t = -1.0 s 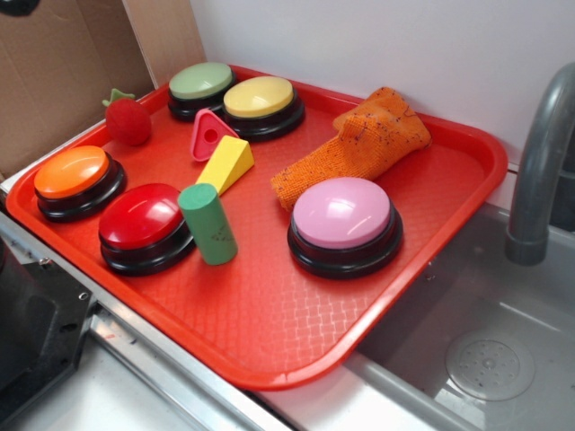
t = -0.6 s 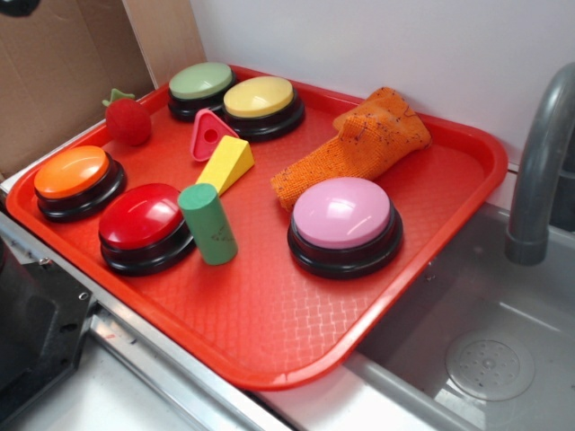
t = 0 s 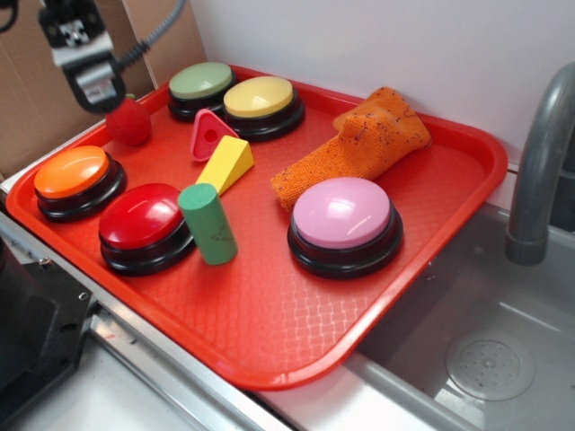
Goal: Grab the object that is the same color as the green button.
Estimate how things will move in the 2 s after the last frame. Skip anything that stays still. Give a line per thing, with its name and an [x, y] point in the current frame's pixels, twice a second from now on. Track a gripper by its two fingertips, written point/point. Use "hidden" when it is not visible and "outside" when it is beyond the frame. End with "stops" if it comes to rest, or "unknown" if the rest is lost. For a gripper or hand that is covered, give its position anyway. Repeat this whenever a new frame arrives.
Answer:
green cylinder block: [208, 224] [208, 224] [208, 224] [210, 224] [206, 198]
robot's right gripper: [107, 54]/[123, 96] [195, 129]/[182, 177] [234, 179]/[212, 232] [220, 197]/[200, 239] [216, 186]/[201, 224]

